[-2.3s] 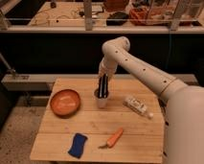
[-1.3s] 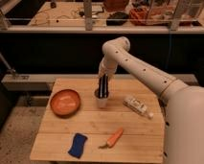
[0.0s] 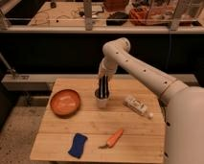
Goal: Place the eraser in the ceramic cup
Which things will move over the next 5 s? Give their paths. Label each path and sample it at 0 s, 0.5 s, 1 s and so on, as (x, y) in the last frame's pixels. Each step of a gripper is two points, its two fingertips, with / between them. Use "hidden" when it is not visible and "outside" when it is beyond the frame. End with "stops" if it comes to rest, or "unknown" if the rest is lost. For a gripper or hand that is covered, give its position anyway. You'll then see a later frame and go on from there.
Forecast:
robot's right gripper: (105, 79)/(100, 78) (105, 79)/(99, 78) (105, 79)/(99, 79) (107, 79)/(98, 79) (107, 80)/(98, 79) (107, 80)/(98, 79) stops

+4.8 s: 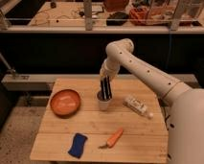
robot's right gripper: (109, 80)/(98, 80) (108, 79)/(99, 80) (108, 79)/(99, 79) (108, 79)/(99, 79) (108, 79)/(100, 79) (107, 79)/(101, 79) (107, 78)/(100, 79) (107, 78)/(101, 79) (106, 78)/(102, 78) stops

